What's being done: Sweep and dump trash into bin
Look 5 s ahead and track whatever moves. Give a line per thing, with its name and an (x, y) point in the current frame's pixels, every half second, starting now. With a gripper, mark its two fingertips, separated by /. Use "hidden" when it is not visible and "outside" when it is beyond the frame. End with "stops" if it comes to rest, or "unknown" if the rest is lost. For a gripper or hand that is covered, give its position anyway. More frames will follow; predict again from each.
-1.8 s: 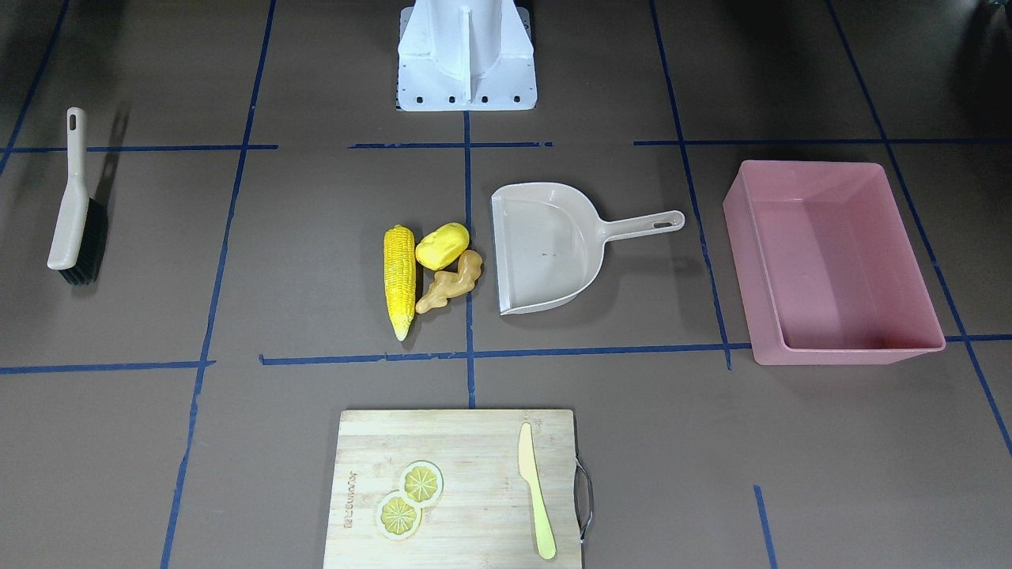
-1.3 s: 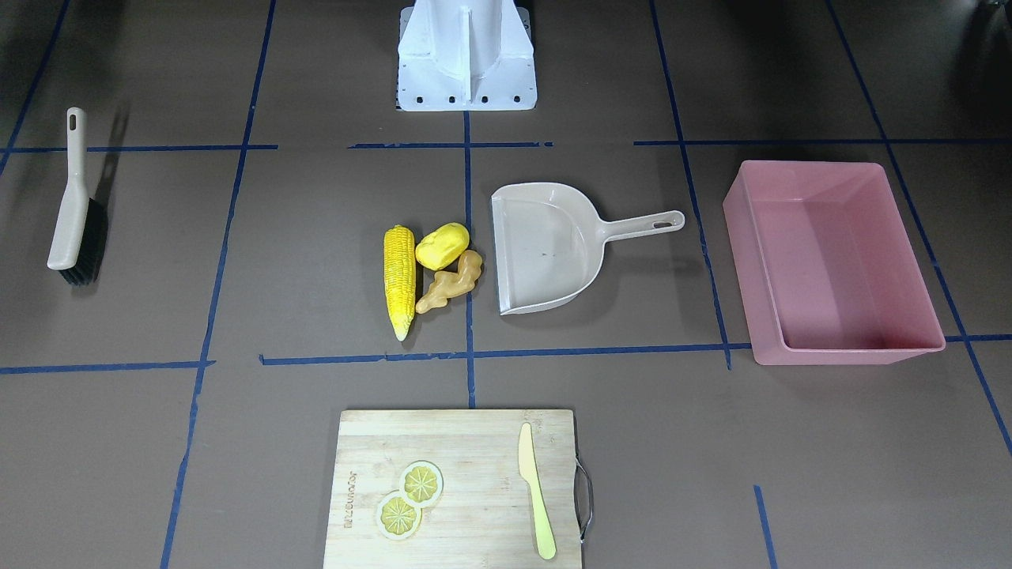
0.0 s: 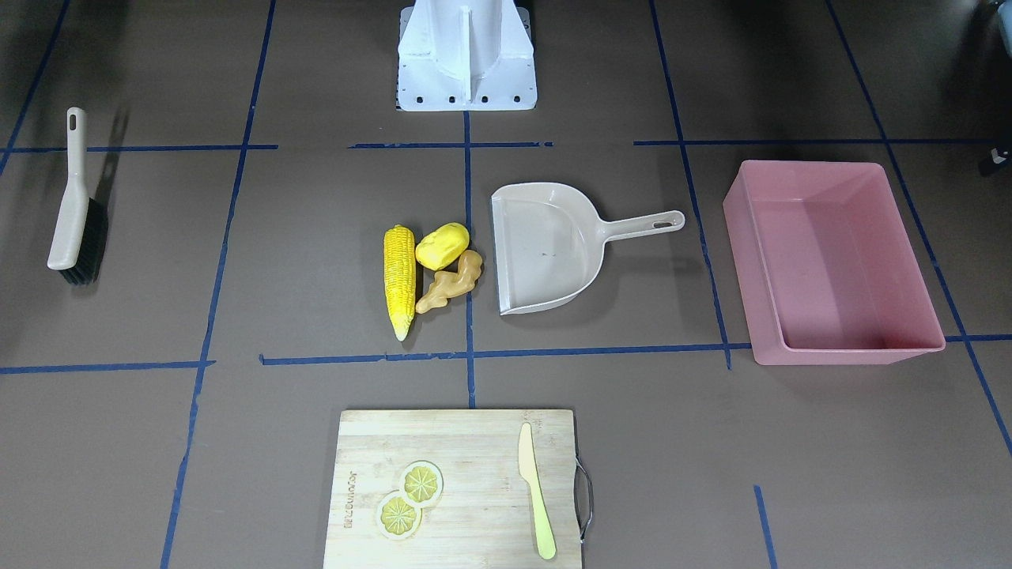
white brush with black bristles: (76, 210) (76, 210) (76, 210) (76, 210) (76, 210) (95, 214) (119, 218) (144, 222) (191, 228) (241, 236) (287, 244)
robot's left gripper: outside/(985, 171) (1010, 198)/(952, 177) (921, 229)/(867, 193) (801, 240)/(758, 193) (755, 244)/(717, 196) (718, 242)/(684, 194) (672, 238)/(651, 189) (647, 241)/(630, 195) (640, 245)/(626, 205) (632, 244)/(625, 224) (632, 258)/(628, 244)
robot's right gripper: outside outside (32, 160)/outside (72, 161)/(22, 167) (115, 166)/(65, 171) (118, 166)/(76, 171) (114, 168)/(99, 171) (149, 168)/(134, 172) (200, 182)/(186, 186) (255, 192)/(241, 197) (301, 200)/(286, 205)

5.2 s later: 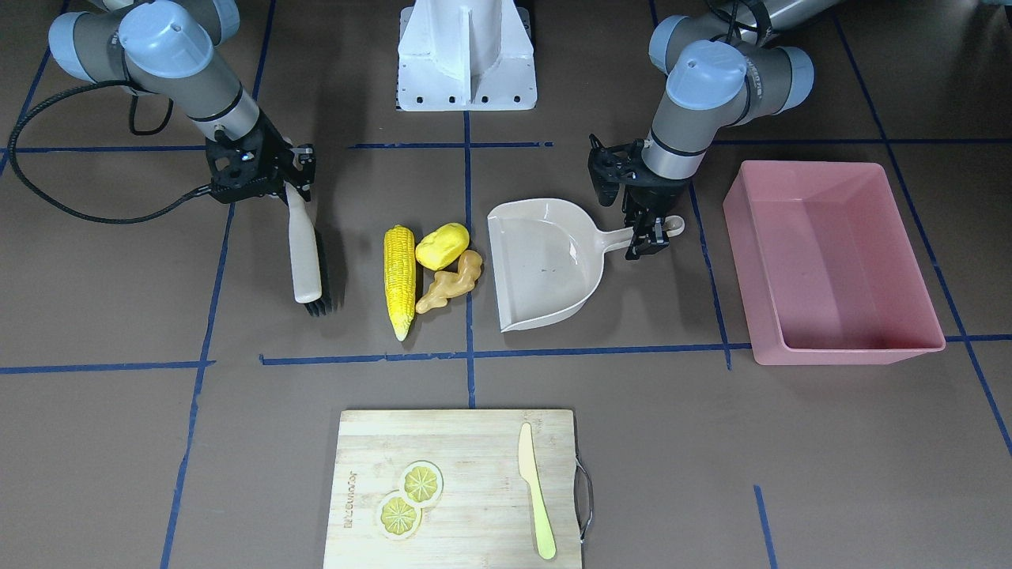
white brush with black bristles: (304, 247) (332, 253) (360, 259) (382, 262) (402, 264) (421, 265) (414, 250) (406, 233) (360, 220) (265, 210) (171, 200)
white dustpan: (555, 259) (542, 258) (528, 256) (513, 259) (498, 263) (483, 267) (477, 272) (471, 277) (475, 281) (490, 285) (505, 289)
yellow corn cob: (400, 280) (399, 280) (397, 281) (411, 286) (429, 293) (447, 300) (443, 300) (438, 299) (445, 302) (467, 308) (489, 314)
yellow toy potato: (443, 245) (441, 244) (438, 242) (446, 240) (456, 237) (466, 234) (461, 237) (455, 240) (459, 243) (473, 245) (488, 246)
tan ginger root: (451, 283) (447, 285) (444, 287) (448, 294) (456, 303) (463, 311) (460, 314) (457, 318) (467, 322) (493, 328) (518, 335)
robot's left gripper: (632, 259)/(627, 245) (627, 259)/(623, 245) (606, 255)/(602, 240) (577, 258)/(574, 243) (563, 261)/(560, 246) (553, 264)/(549, 249) (545, 267)/(541, 252) (542, 272)/(537, 257) (540, 272)/(535, 258) (535, 274)/(527, 259) (584, 267)/(574, 251)
robot's right gripper: (311, 201)/(296, 205) (341, 206)/(326, 209) (371, 213)/(356, 216) (416, 228)/(402, 230) (439, 227)/(425, 230) (442, 223)/(428, 226) (441, 207)/(427, 209) (437, 194)/(422, 196) (411, 170)/(396, 172) (304, 153)/(288, 153) (216, 154)/(199, 155)

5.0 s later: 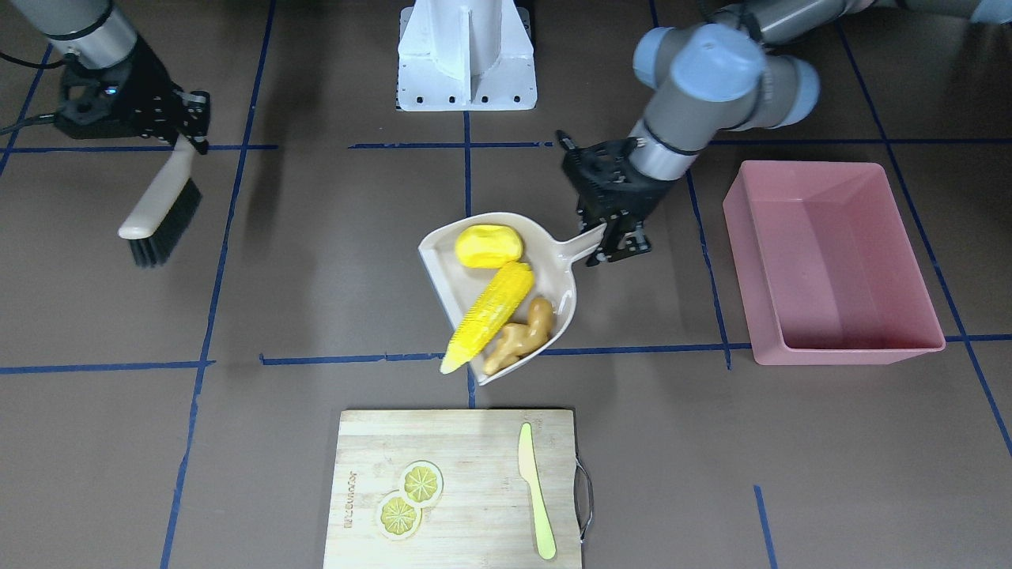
white brush with black bristles: (164, 199) (134, 206) (122, 209) (122, 211) (122, 212) (122, 212) (122, 213) (124, 215) stops
white dustpan: (506, 289) (623, 271) (734, 262) (839, 259) (937, 257) (953, 270) (966, 272) (983, 269) (984, 266) (907, 260) (767, 246)
yellow corn cob: (490, 315) (610, 295) (723, 284) (831, 277) (925, 270) (862, 264) (828, 288) (849, 286) (866, 284) hidden hidden
yellow toy potato: (489, 247) (602, 224) (707, 213) (807, 211) (899, 210) (910, 229) (890, 232) (823, 224) (767, 217) stops
tan ginger root: (520, 335) (641, 320) (757, 311) (869, 304) (965, 299) (877, 299) (798, 324) (796, 319) stops
robot's left gripper: (591, 266)/(581, 249) (708, 248)/(696, 230) (846, 229)/(833, 211) (983, 211)/(966, 194) outside outside outside outside outside outside (759, 242)/(752, 224)
robot's right gripper: (210, 154)/(193, 154) (166, 159)/(149, 160) (165, 164)/(148, 166) (166, 165)/(149, 167) (167, 165)/(149, 167) (166, 167)/(149, 168) (168, 166)/(150, 167) (169, 166)/(152, 168) (169, 171)/(152, 173) stops

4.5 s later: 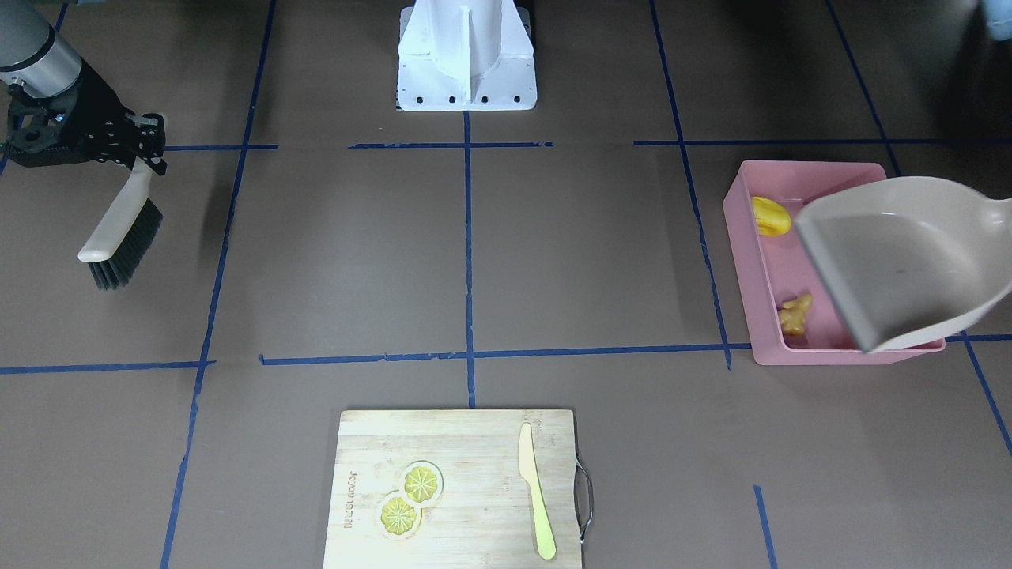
white brush with black bristles: (125, 220) (127, 220) (129, 220) (130, 220) (130, 220) (131, 221) (119, 221) (89, 220) (59, 218) (69, 225) (82, 231)
white dustpan: (914, 261) (773, 246) (633, 232) (555, 227) (546, 233) (537, 238) stops
robot's left gripper: outside (771, 244)/(763, 225) (653, 231)/(651, 214) (608, 230)/(608, 214) (595, 235)/(594, 218) (599, 243)/(598, 226) (604, 246)/(603, 230) (618, 265)/(613, 227) (703, 278)/(683, 232) (850, 285)/(808, 238) (902, 283)/(851, 237)
robot's right gripper: (168, 174)/(151, 176) (168, 174)/(151, 176) (170, 173)/(153, 175) (171, 172)/(154, 174) (172, 172)/(156, 174) (173, 175)/(156, 177) (172, 176)/(156, 178) (167, 178)/(150, 179) (103, 171)/(86, 172) (94, 173)/(78, 173) (111, 183)/(96, 184)

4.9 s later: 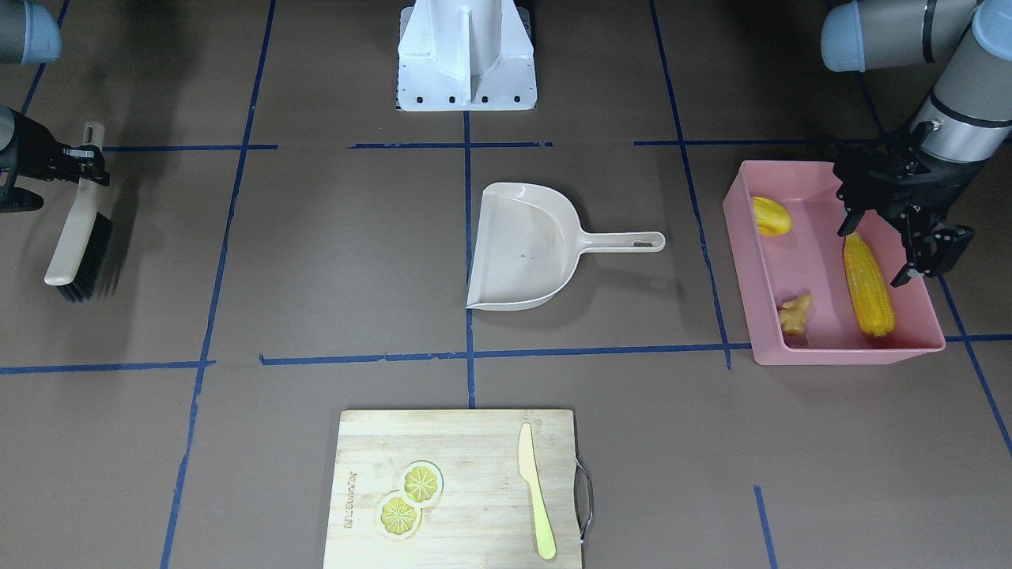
white brush with black bristles: (81, 231) (89, 230) (97, 228) stops
robot's left gripper: (895, 284)/(846, 237) (913, 282)/(861, 236) (928, 284)/(874, 239) (995, 276)/(928, 235) outside/(974, 229) outside/(1007, 210) outside outside outside outside outside
robot's right gripper: (111, 182)/(95, 183) (113, 185)/(95, 186) (112, 182)/(70, 185) (7, 182)/outside outside outside outside outside outside stops

